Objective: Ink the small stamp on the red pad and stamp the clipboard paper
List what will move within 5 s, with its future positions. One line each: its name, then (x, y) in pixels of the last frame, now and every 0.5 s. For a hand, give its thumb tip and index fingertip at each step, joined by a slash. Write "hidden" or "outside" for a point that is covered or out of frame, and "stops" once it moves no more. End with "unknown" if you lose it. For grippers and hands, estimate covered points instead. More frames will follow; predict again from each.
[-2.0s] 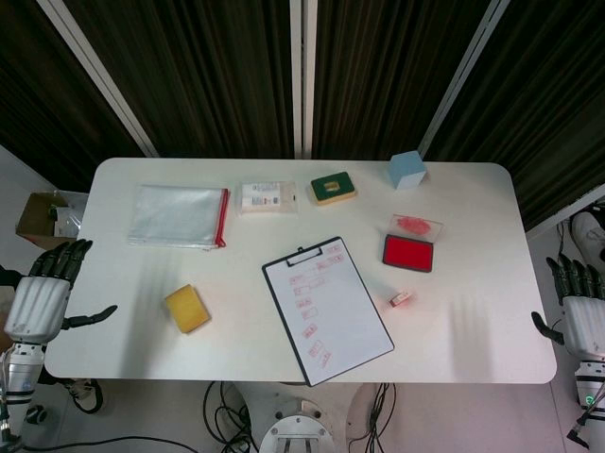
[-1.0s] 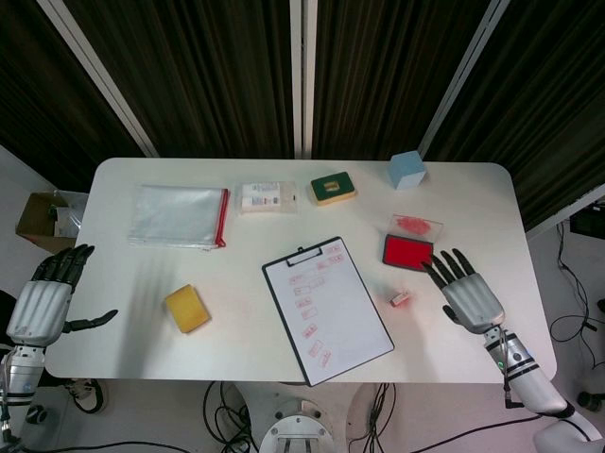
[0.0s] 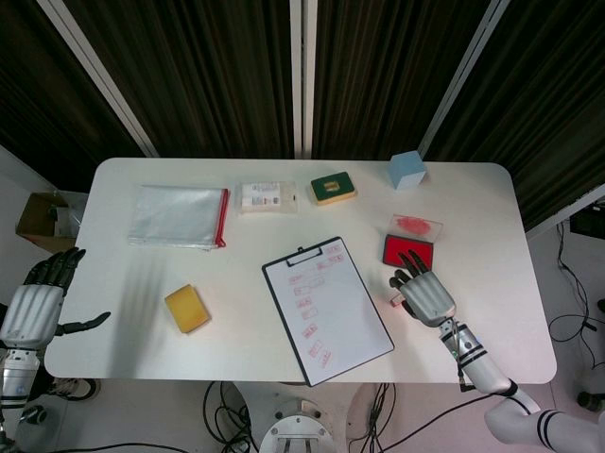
small white and red stamp: (400, 298) (400, 298) (400, 298) (402, 291) (419, 264) (422, 250) (419, 251) (418, 252) (417, 251) (416, 250) (402, 250)
right robot hand: (403, 302)/(391, 283) (402, 302)/(394, 288) (402, 301)/(396, 290) (404, 294)/(400, 283) (421, 268)/(417, 256) (423, 256)/(420, 243) (420, 256)/(417, 244) (418, 257)/(416, 244) (417, 256)/(414, 243) (416, 255)/(413, 242) (402, 255)/(400, 243)

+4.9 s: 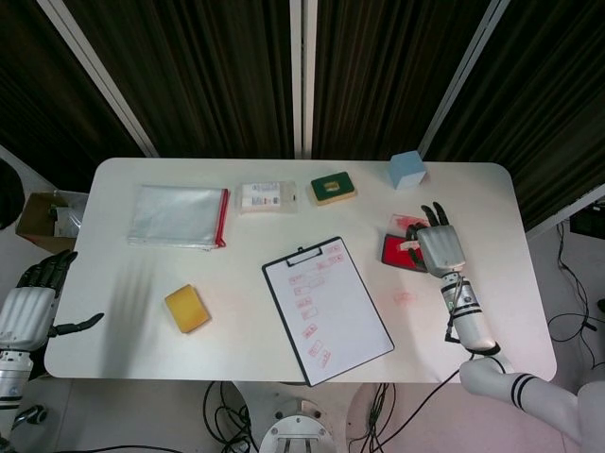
small white and red stamp: (411, 245) (363, 271) (325, 281) (320, 280) (319, 281) (319, 281) (319, 281) (319, 278) (335, 269) (389, 286) (403, 296)
left robot hand: (104, 314)/(77, 252) (99, 315)/(72, 253) (95, 314)/(66, 253) (93, 315)/(63, 254) (91, 316)/(62, 256) (90, 316)/(62, 256) (89, 316)/(61, 257) (89, 316)/(60, 256) (94, 317)/(67, 255) (105, 319)/(80, 257) (106, 320)/(81, 258)
right robot hand: (410, 250)/(409, 238) (367, 276)/(362, 263) (327, 285)/(320, 274) (321, 284)/(315, 274) (320, 285)/(314, 275) (320, 285)/(314, 275) (320, 285)/(315, 275) (320, 282)/(314, 271) (338, 274)/(333, 263) (392, 292)/(387, 280) (406, 300)/(401, 289)
human hand: outside outside outside outside (17, 169)/(14, 178) (29, 194)/(27, 204) (36, 202)/(34, 213) (41, 200)/(39, 210) (49, 227)/(47, 239) (44, 220)/(42, 231) (45, 203)/(41, 213)

